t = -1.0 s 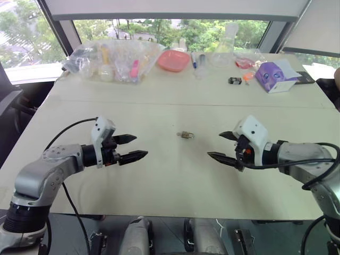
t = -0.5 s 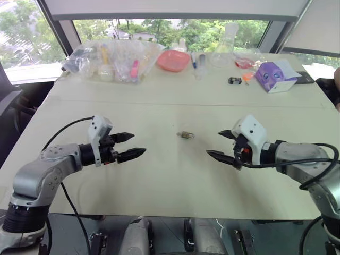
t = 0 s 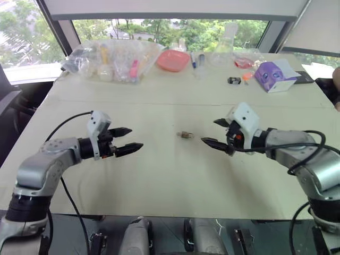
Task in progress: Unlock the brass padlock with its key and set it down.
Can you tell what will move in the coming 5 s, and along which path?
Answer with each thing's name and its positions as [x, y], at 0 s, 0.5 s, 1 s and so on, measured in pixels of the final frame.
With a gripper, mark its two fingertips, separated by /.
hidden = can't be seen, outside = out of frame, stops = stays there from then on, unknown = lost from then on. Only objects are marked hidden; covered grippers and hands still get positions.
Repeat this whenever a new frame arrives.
brass padlock: [187, 135] [187, 135] [185, 135] [182, 127] [179, 117] [175, 106] [175, 107] [178, 100] [173, 99] [172, 96] [171, 95]
small silver key: [180, 134] [180, 134] [177, 133] [174, 125] [171, 115] [167, 105] [167, 105] [171, 99] [164, 98] [163, 94] [162, 91]
left gripper: [133, 130]/[144, 145] [135, 125]/[140, 145] [140, 130]/[147, 149] [147, 122]/[153, 136] [157, 112]/[160, 120] [166, 103]/[168, 104] [168, 105]/[169, 105] [171, 97]/[172, 99] [160, 99]/[162, 104] [168, 96]/[172, 100] [168, 95]/[171, 98]
right gripper: [213, 122]/[201, 139] [183, 123]/[176, 139] [183, 131]/[180, 138] [180, 123]/[177, 130] [176, 112]/[173, 120] [172, 101]/[169, 109] [172, 101]/[169, 109] [175, 95]/[173, 104] [170, 95]/[168, 104] [169, 92]/[168, 102] [177, 93]/[171, 108]

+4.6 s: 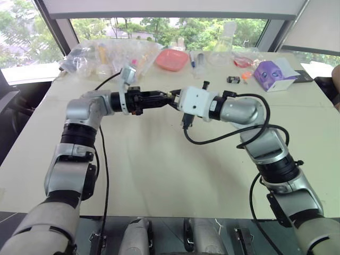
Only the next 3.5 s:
brass padlock: [172, 96] [171, 95] [170, 93] [171, 93] [171, 93] [172, 95] [177, 100] [191, 129]
small silver key: [163, 94] [162, 91] [160, 88] [162, 87] [162, 86] [163, 87] [169, 92] [186, 123]
left gripper: [168, 96]/[172, 100] [167, 94]/[171, 97] [166, 92]/[169, 94] [168, 93]/[170, 94] [168, 93]/[170, 94] [169, 94]/[172, 95] [174, 99]/[177, 100] [190, 127]/[192, 128]
right gripper: [169, 92]/[168, 102] [179, 93]/[172, 109] [188, 95]/[175, 116] [194, 81]/[178, 101] [192, 85]/[177, 104] [194, 93]/[179, 111] [209, 120]/[198, 138] [216, 128]/[204, 147]

